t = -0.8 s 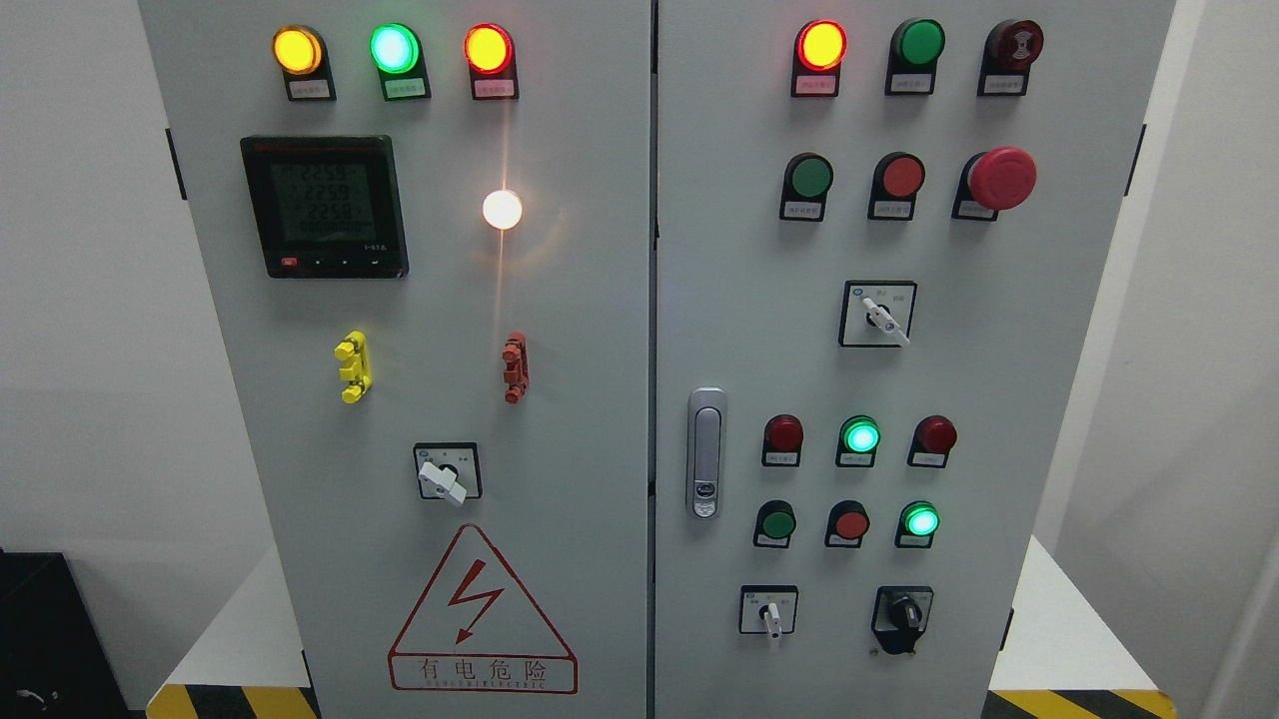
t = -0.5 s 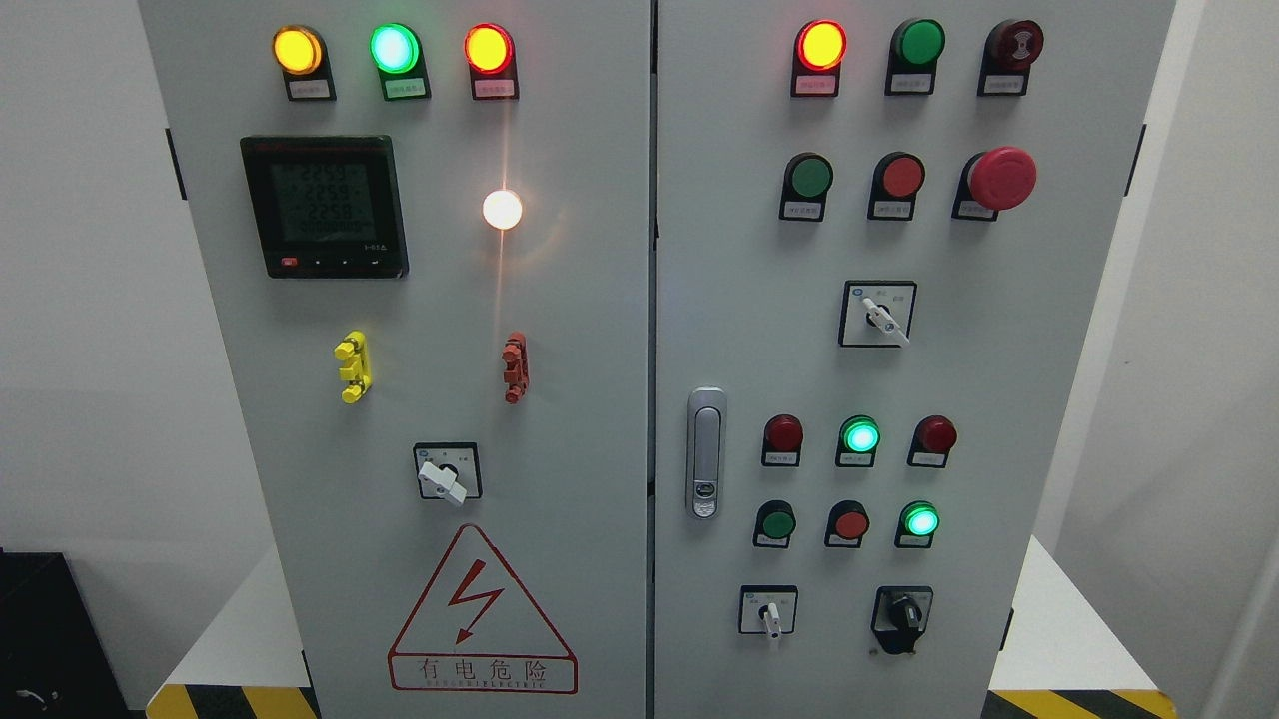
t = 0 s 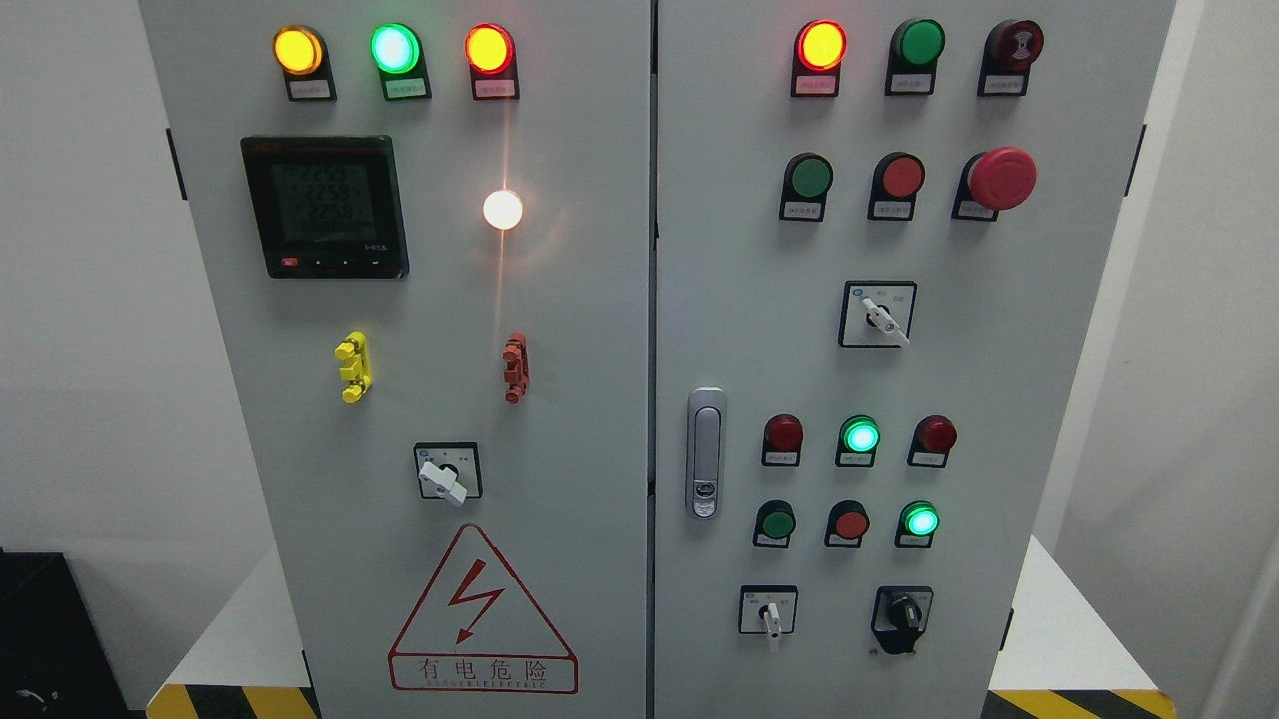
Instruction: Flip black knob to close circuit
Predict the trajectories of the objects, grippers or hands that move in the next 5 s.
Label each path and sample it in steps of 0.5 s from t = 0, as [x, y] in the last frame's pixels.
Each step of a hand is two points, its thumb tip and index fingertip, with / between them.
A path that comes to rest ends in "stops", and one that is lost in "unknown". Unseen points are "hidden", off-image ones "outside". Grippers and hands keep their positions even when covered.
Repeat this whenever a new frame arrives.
right robot hand: outside outside outside outside outside outside outside [883, 707]/[965, 703] [873, 669]/[953, 667] [872, 649]/[949, 647] [874, 640]/[952, 638]

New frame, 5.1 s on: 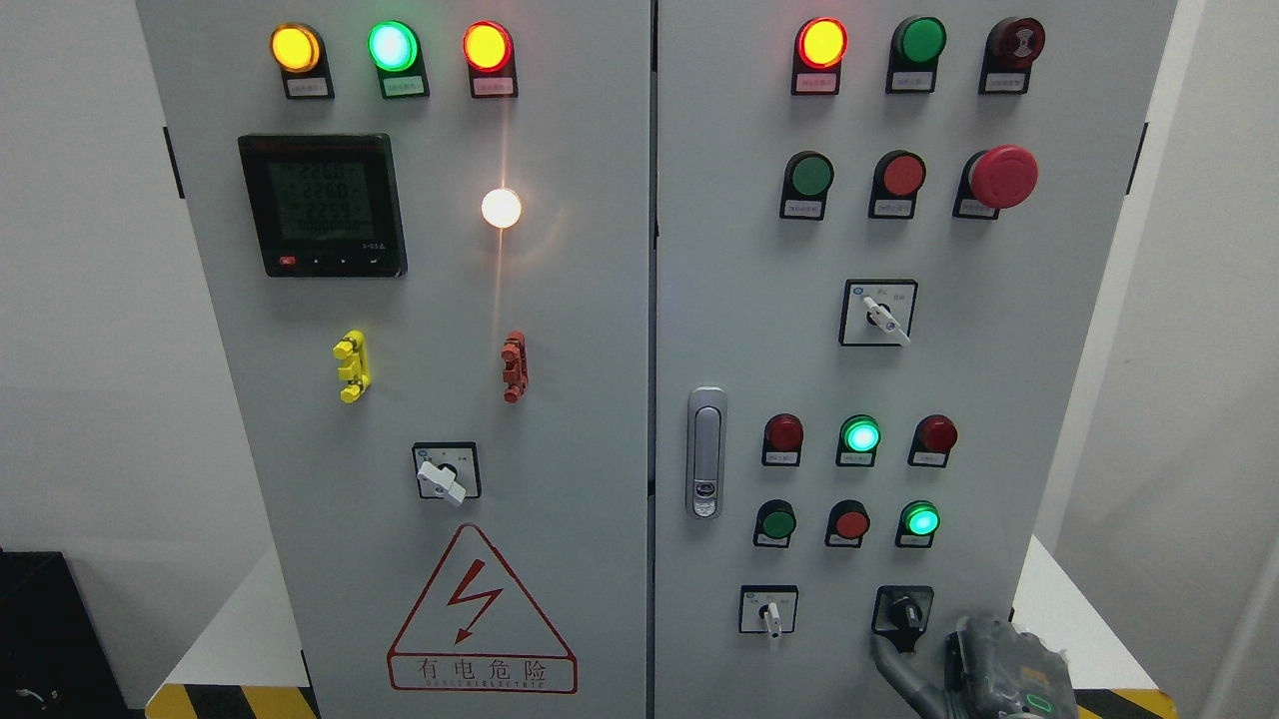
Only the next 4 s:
right robot hand: [875, 639]/[953, 637] [884, 639]/[962, 639] [898, 642]/[976, 639] [911, 643]/[986, 638] [907, 640]/[984, 634] [891, 644]/[967, 644] [891, 674]/[966, 674] outside [901, 699]/[937, 667]

